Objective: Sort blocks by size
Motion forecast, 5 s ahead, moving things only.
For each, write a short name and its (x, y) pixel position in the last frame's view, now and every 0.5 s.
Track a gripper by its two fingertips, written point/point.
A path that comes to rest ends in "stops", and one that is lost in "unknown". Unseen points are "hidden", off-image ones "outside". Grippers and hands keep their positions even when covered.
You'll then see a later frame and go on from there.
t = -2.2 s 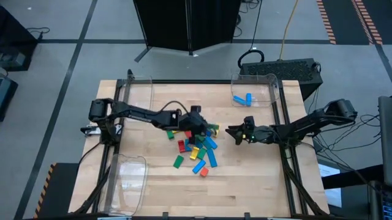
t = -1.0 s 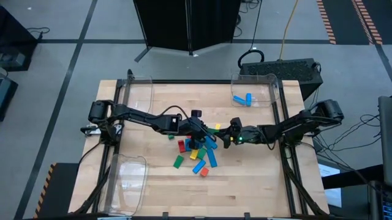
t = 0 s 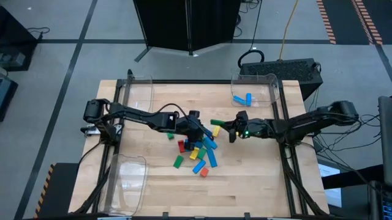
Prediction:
green block: (217, 123) (232, 108) (244, 100) hidden hidden hidden hidden hidden hidden hidden hidden
robot's left gripper: (204, 128)/(203, 135) (199, 122)/(198, 129) (197, 122)/(197, 129) (198, 121)/(198, 129) stops
robot's right gripper: (221, 124)/(222, 123) (236, 109)/(237, 108) (247, 101)/(249, 100) (253, 93)/(255, 92) (254, 92)/(256, 91) (259, 96)/(262, 94) (252, 95)/(258, 92) (258, 90)/(263, 88) (258, 95)/(261, 93) (249, 93)/(251, 92) (246, 93)/(248, 92)

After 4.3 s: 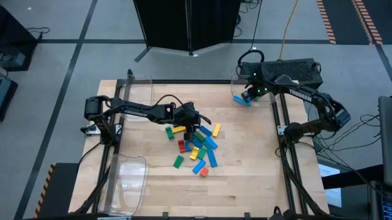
red block: hidden hidden hidden hidden (187, 133) (187, 134) (182, 136) stops
robot's left gripper: (200, 120)/(200, 127) (200, 120)/(200, 127) (200, 122)/(200, 129) (201, 124)/(201, 131) (204, 126)/(203, 133) (205, 125)/(204, 132) (206, 127)/(205, 134) stops
robot's right gripper: (249, 94)/(251, 93) (248, 92)/(250, 91) (243, 96)/(245, 94) (237, 104)/(239, 103) (229, 118)/(230, 116) (225, 123)/(227, 121) (225, 126)/(226, 124) (225, 126)/(226, 123) (225, 126)/(226, 124) (224, 129)/(226, 127) (222, 133)/(225, 128)

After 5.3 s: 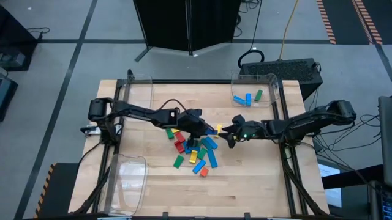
dark blue block: (211, 132) (212, 132) (213, 132) (213, 132) (214, 133) (222, 141) (227, 137) stops
robot's left gripper: (208, 130)/(207, 134) (209, 130)/(208, 134) (210, 130)/(209, 134) (210, 130)/(209, 134) (209, 130)/(209, 135) (208, 130)/(207, 135) (209, 134)/(207, 139) (210, 134)/(209, 139) (211, 137)/(210, 141) (212, 138)/(211, 142) (208, 138)/(206, 142)
robot's right gripper: (218, 134)/(222, 130) (217, 134)/(220, 130) (213, 135)/(216, 131) (212, 133)/(213, 131) (213, 133)/(214, 132) (217, 132)/(218, 131) (221, 134)/(223, 133) (224, 135)/(225, 133) stops

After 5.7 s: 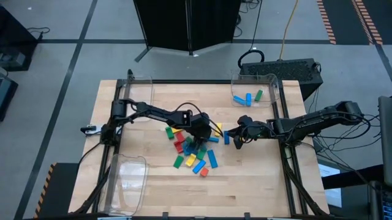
long blue block: (212, 139) (212, 140) (213, 134) (213, 135) (213, 135) (214, 135) (220, 128) (231, 112) (243, 97) (246, 93) (243, 95)
robot's left gripper: (206, 137)/(204, 142) (206, 138)/(206, 139) (209, 133)/(209, 135) (208, 133)/(208, 134) (209, 135)/(209, 137) (209, 134)/(209, 138) (202, 131)/(201, 135) (190, 130)/(190, 134) (188, 130)/(188, 135) stops
robot's right gripper: (227, 134)/(228, 132) (230, 135)/(230, 134) (223, 132)/(224, 130) (220, 138)/(221, 131) (216, 138)/(217, 133) (216, 136)/(217, 134) (223, 127)/(224, 125) (239, 103)/(240, 102) (248, 93)/(249, 91) (246, 94)/(248, 93) (242, 93)/(244, 92)

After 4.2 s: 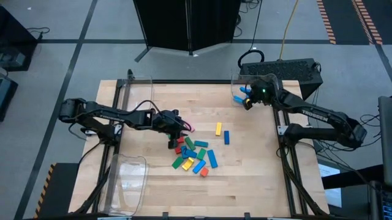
long blue block: (247, 91) (244, 94) (241, 96) stops
long yellow block: hidden hidden hidden (178, 129) (178, 129) (178, 128) (177, 124) (176, 121) (176, 121) (176, 120) (181, 122)
green block: (170, 133) (170, 133) (170, 133) hidden hidden hidden (162, 132) stops
robot's left gripper: (188, 130)/(188, 135) (188, 130)/(188, 135) (186, 130)/(186, 134) (178, 128)/(179, 132) (177, 131)/(178, 135) (176, 127)/(178, 131) (175, 124)/(178, 131) (171, 119)/(175, 126) (171, 119)/(175, 125) (173, 121)/(175, 125) (175, 122)/(177, 125)
robot's right gripper: (246, 92)/(248, 91) (243, 93)/(244, 92) (241, 92)/(245, 90) (243, 88)/(247, 85) (238, 104)/(241, 100) (238, 104)/(241, 101) (238, 104)/(241, 101) (238, 105)/(241, 101) (238, 105)/(242, 102) (238, 106)/(241, 102) (230, 116)/(233, 113)

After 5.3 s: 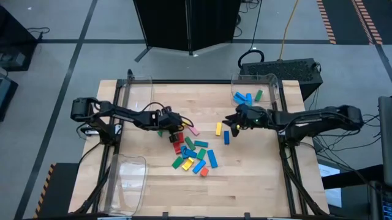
long yellow block: (184, 122) (191, 125) (195, 126) (194, 126) (195, 126) (194, 127) (195, 128) (196, 127) (204, 119) (222, 106) (247, 92)
robot's left gripper: (180, 123)/(181, 126) (189, 125)/(190, 128) (193, 125)/(193, 128) (192, 124)/(192, 127) (192, 124)/(192, 127) (193, 124)/(193, 128) (195, 126)/(195, 130) (194, 125)/(195, 129) (191, 121)/(193, 128) (190, 122)/(191, 129) (189, 119)/(190, 126)
robot's right gripper: (222, 122)/(225, 118) (213, 129)/(215, 126) (206, 132)/(208, 129) (198, 131)/(199, 128) (199, 129)/(200, 126) (199, 130)/(201, 127) (198, 129)/(199, 126) (198, 129)/(199, 127) (202, 123)/(203, 122) (225, 107)/(226, 106) (246, 93)/(248, 92)

